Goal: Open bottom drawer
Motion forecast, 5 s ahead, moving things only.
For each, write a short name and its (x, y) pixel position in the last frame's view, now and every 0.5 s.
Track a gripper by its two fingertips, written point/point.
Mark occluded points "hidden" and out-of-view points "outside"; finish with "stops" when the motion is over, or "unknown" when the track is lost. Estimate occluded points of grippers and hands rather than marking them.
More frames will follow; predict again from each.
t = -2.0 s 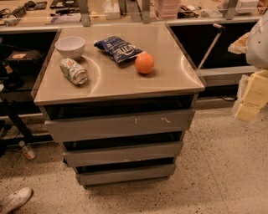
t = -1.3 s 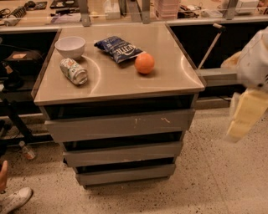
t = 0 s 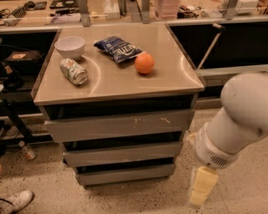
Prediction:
robot gripper with yellow fingers: (193, 206)/(187, 138) (176, 212)/(175, 159) (163, 212)/(169, 166) (161, 212)/(167, 168) (154, 212)/(162, 173) (148, 211)/(158, 177) (145, 211)/(155, 178) (141, 207)/(152, 174) (138, 196)/(150, 166) (137, 195)/(149, 165) (137, 191)/(149, 161)

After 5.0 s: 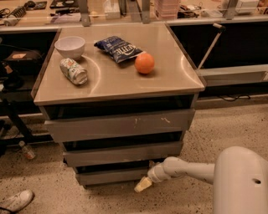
gray drawer: (126, 172) (126, 172) (126, 173) (126, 173) (126, 173) (126, 175) (126, 178) (126, 181) (127, 187) (127, 188) (127, 189)
robot gripper with yellow fingers: (137, 191)/(149, 161) (137, 191)/(149, 161) (136, 192)/(149, 162) (136, 193)/(148, 164) (136, 195)/(147, 166) (137, 198)/(148, 168) (138, 200)/(149, 171) (142, 206)/(151, 175) (147, 212)/(155, 183) (149, 212)/(157, 185) (151, 212)/(159, 187)

